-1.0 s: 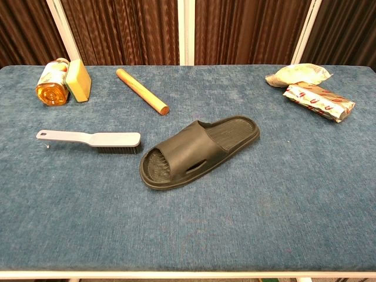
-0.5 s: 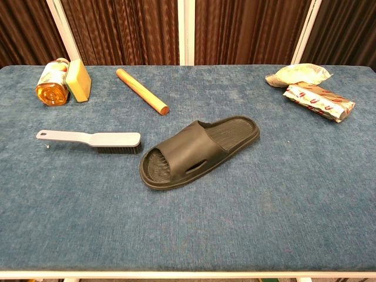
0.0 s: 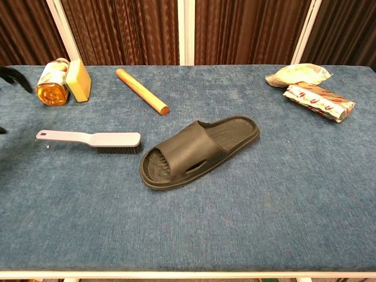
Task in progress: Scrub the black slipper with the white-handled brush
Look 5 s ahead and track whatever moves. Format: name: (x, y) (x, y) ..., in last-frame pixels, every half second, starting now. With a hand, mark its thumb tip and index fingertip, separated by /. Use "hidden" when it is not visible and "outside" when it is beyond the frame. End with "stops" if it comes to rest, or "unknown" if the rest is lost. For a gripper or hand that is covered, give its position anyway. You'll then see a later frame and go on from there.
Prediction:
white-handled brush: (97, 141) (97, 141) (97, 141) (96, 142) (96, 136) (100, 110) (101, 83) (121, 106) (145, 125) (164, 142) (143, 126)
left robot hand: (6, 132)/(31, 92) (52, 147)/(65, 126) (64, 156)/(73, 133) (71, 163)/(78, 143) (77, 155)/(70, 140) (77, 128)/(69, 122) (70, 109)/(66, 105) (87, 123)/(87, 119) (110, 135)/(113, 131) (130, 145)/(135, 140) (117, 124)/(119, 120)
right robot hand: outside outside outside outside outside outside (375, 109)/(352, 75) (279, 141)/(237, 96) (249, 149)/(215, 117) (247, 149)/(211, 125) (246, 150)/(211, 126)

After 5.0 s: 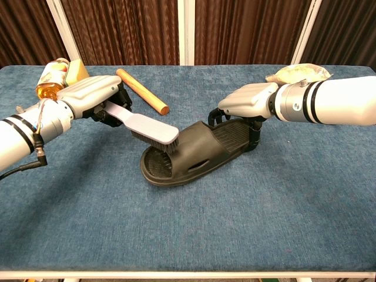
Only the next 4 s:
white-handled brush: (143, 126) (157, 144) (156, 133) (152, 117) (161, 134) (141, 116) (117, 106) (97, 119) (106, 129)
black slipper: (200, 151) (199, 152) (198, 155) (198, 156) (197, 158) (197, 158) (194, 160) stops
left robot hand: (117, 124)/(119, 120) (129, 137)/(133, 133) (129, 130)/(132, 125) (122, 115)/(125, 111) (129, 129)/(132, 123) (111, 116)/(114, 112) (86, 114)/(87, 109) (68, 122)/(67, 108) (77, 123)/(74, 86)
right robot hand: (246, 150)/(211, 126) (246, 151)/(211, 127) (245, 153)/(210, 129) (244, 155)/(209, 130) (244, 155)/(208, 131) (244, 156)/(208, 131) (252, 139)/(214, 104) (286, 102)/(244, 51) (341, 78)/(302, 18)

